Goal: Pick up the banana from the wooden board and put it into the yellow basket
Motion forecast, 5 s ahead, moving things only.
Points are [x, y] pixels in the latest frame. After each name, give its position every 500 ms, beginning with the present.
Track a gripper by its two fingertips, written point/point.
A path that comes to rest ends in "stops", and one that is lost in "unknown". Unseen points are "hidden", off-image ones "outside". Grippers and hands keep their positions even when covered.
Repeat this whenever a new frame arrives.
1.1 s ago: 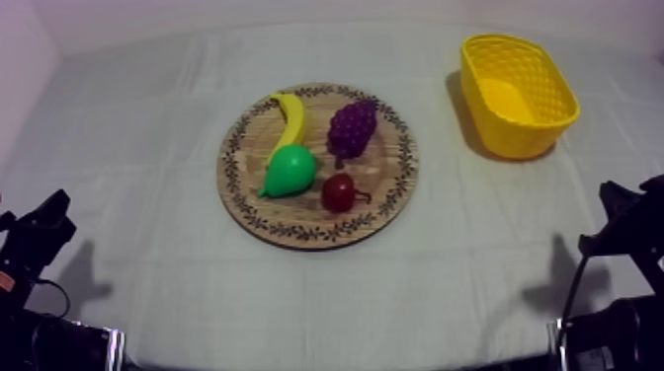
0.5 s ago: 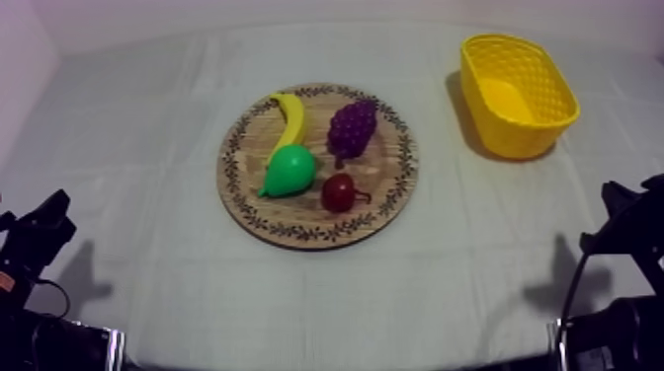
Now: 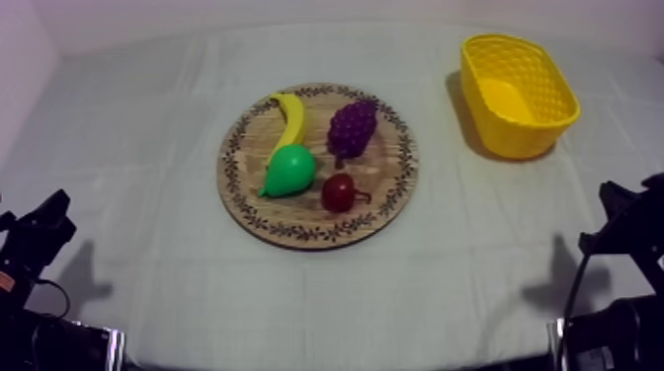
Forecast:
robot's right gripper: [605, 187]/[606, 187] [620, 125]/[621, 125] [586, 16]/[587, 16] outside [378, 7]/[379, 7] [339, 32]/[340, 32] [289, 59]/[352, 58] [262, 88]/[330, 83] [259, 119]/[320, 110] [268, 124]/[316, 118] [286, 121]/[306, 119]

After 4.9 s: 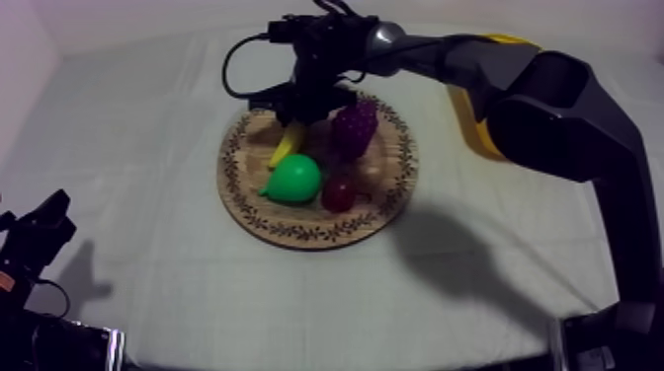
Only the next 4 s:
yellow banana: [292, 127] [307, 90] [406, 15] [489, 50] [517, 82] [510, 100] stops
green pear: [294, 179] [295, 168] [286, 156] [292, 175] [293, 173] [292, 163] stops
robot's right gripper: [284, 123]/[306, 120] [304, 77]/[324, 76] [402, 3]/[423, 6] [503, 37]/[521, 42] [514, 65]/[536, 72] [515, 53]/[556, 66] [563, 39]/[589, 47] [602, 120]/[603, 120] [589, 204]/[590, 204]

